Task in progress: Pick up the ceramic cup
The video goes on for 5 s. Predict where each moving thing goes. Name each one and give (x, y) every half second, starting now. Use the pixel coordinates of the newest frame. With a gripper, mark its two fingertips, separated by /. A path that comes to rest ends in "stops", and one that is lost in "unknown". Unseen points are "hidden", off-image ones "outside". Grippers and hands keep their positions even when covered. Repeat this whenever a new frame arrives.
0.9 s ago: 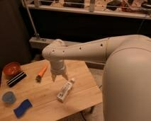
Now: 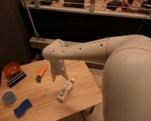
robot's right gripper: (52, 80)/(67, 78) (52, 80)/(67, 78) (52, 80)/(67, 78) (52, 80)/(67, 78) (44, 80)/(59, 76) (23, 91)/(39, 83) (6, 99)/(23, 89) (0, 101)/(17, 90) outside/(15, 88) (2, 95)/(17, 86) (6, 96)/(20, 87)

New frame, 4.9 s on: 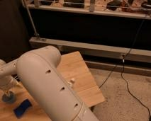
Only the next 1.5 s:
blue-gray ceramic cup: (9, 98) (9, 98) (8, 98) (6, 95)
robot's right gripper: (5, 96)/(20, 87) (7, 99)/(18, 92) (11, 99)/(12, 98) (10, 94)/(11, 93)

